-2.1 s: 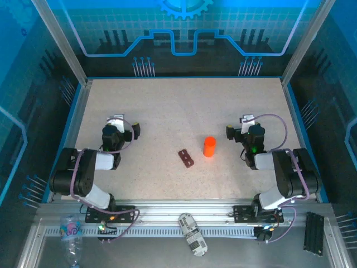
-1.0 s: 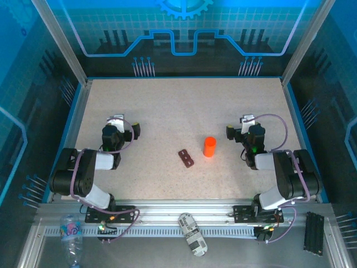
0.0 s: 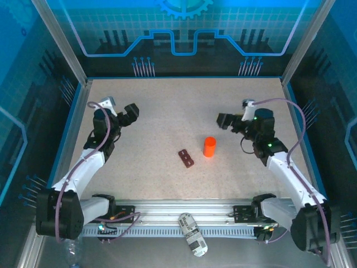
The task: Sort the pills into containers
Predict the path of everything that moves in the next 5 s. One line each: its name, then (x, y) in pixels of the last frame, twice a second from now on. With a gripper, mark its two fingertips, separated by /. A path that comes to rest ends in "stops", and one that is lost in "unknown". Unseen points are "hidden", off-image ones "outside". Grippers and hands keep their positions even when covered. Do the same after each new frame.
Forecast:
dark red pill organizer: (186, 158) (186, 158) (186, 158) (186, 158) (186, 158) (186, 158) (186, 158) hidden hidden (171, 156) (171, 156)
orange pill bottle: (209, 147) (209, 147) (209, 147) (209, 145) (208, 141) (207, 138) stops
robot's left gripper: (118, 113)/(134, 106) (133, 133)/(149, 128) (135, 140)/(151, 134) (137, 140)/(152, 134) (138, 141)/(154, 135) (139, 142)/(154, 136) (139, 141)/(155, 135) (140, 140)/(155, 135) (139, 138)/(155, 133) (137, 136)/(153, 130) (136, 139)/(152, 132)
robot's right gripper: (219, 114)/(235, 115) (191, 161)/(205, 153) (191, 168)/(206, 161) (197, 159)/(211, 156) (198, 152)/(209, 151) (192, 154)/(205, 151) (187, 167)/(200, 162) (177, 167)/(191, 162) (157, 170)/(170, 163) (166, 150)/(180, 145) (158, 147)/(170, 141)

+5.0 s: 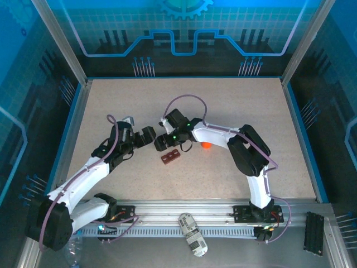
dark red pill organizer: (171, 156) (171, 159) (170, 160) (170, 161) (170, 162) (170, 162) (172, 155) (177, 144) stops
robot's left gripper: (136, 139)/(152, 132) (136, 140)/(152, 132) (136, 140)/(152, 133) (136, 140)/(152, 133) (137, 140)/(153, 133) (137, 141)/(153, 133) (140, 141)/(155, 134) (159, 138)/(166, 128) (167, 140)/(174, 131) stops
robot's right gripper: (158, 147)/(170, 142) (163, 157)/(175, 152) (164, 167)/(175, 162) (167, 170)/(179, 162) (169, 172)/(179, 163) (171, 171)/(178, 164) (175, 166)/(180, 163) (179, 151)/(184, 148) (177, 150)/(182, 148) stops

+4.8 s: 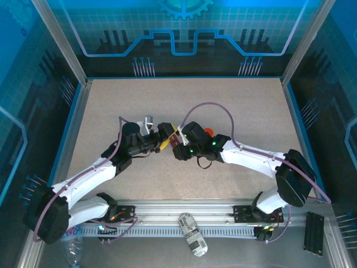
dark red pill organizer: (177, 142) (176, 144) (175, 144) (172, 143) (171, 144) (170, 145) (169, 145) (170, 145) (175, 143) (173, 142) (171, 142)
robot's left gripper: (169, 140)/(176, 130) (165, 140)/(173, 129) (163, 140)/(170, 128) (163, 141)/(170, 128) (163, 140)/(170, 128) (164, 140)/(171, 128) (166, 135)/(172, 123) (162, 140)/(170, 128) (160, 141)/(167, 129) (162, 140)/(169, 128) (164, 139)/(170, 127)

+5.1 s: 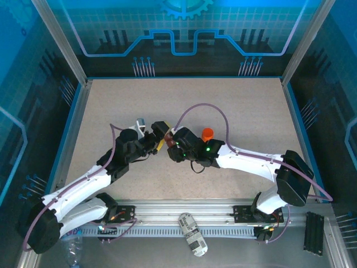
dark red pill organizer: (171, 142) (171, 142) (170, 146) (169, 152) (171, 161) (173, 163) (176, 155) stops
robot's left gripper: (164, 139)/(170, 127) (164, 139)/(170, 127) (168, 134)/(173, 122) (155, 133)/(162, 120) (143, 142)/(153, 129) (144, 144)/(155, 131) (145, 145)/(156, 133) (146, 147)/(161, 140) (152, 158)/(170, 160) (156, 156)/(174, 162) (154, 155)/(172, 162)
robot's right gripper: (171, 151)/(177, 148) (171, 151)/(177, 148) (170, 152)/(176, 150) (173, 159)/(178, 156) (174, 170)/(178, 165) (178, 171)/(186, 159) (185, 155)/(195, 146) (176, 142)/(188, 139) (178, 145)/(189, 144) (179, 149)/(190, 147) (179, 151)/(191, 149)

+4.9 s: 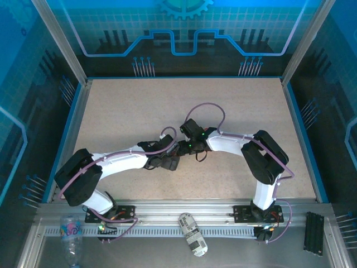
robot's left gripper: (154, 156)/(173, 162) (150, 152)/(169, 158) (149, 146)/(168, 150) (146, 144)/(165, 146) (149, 145)/(167, 146) (149, 133)/(167, 131) (151, 151)/(167, 146) (161, 155)/(177, 151) (166, 157)/(181, 154) (168, 155)/(184, 152) (172, 154)/(188, 152)
robot's right gripper: (179, 151)/(191, 149) (178, 151)/(189, 149) (178, 151)/(189, 148) (177, 151)/(188, 148) (177, 151)/(188, 149) (176, 149)/(189, 146) (185, 129)/(202, 126) (209, 125)/(226, 128) (209, 134)/(225, 136) (203, 134)/(219, 134) (201, 137)/(216, 136)

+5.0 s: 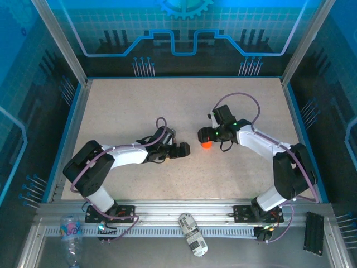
dark red pill organizer: (179, 150) (180, 150) (183, 151) (185, 150) (190, 147) (192, 147) stops
orange pill bottle: (207, 138) (207, 138) (207, 138) (216, 133) (221, 135) (221, 137) (221, 136) (206, 121) (184, 120) (175, 130) (175, 130)
robot's left gripper: (172, 154)/(188, 152) (173, 154)/(189, 151) (175, 154)/(191, 152) (177, 154)/(193, 152) (182, 151)/(198, 149) (183, 150)/(199, 148) (170, 147)/(186, 144) (159, 136)/(176, 138) (166, 132)/(179, 144) (170, 125)/(182, 139) (173, 127)/(182, 138)
robot's right gripper: (201, 137)/(216, 135) (202, 138)/(214, 136) (204, 137)/(213, 136) (213, 131)/(223, 130) (220, 135)/(229, 135) (220, 135)/(229, 136) (220, 135)/(229, 135) (206, 119)/(215, 118) (184, 116)/(192, 115) (175, 126)/(182, 125) (174, 128)/(180, 126)

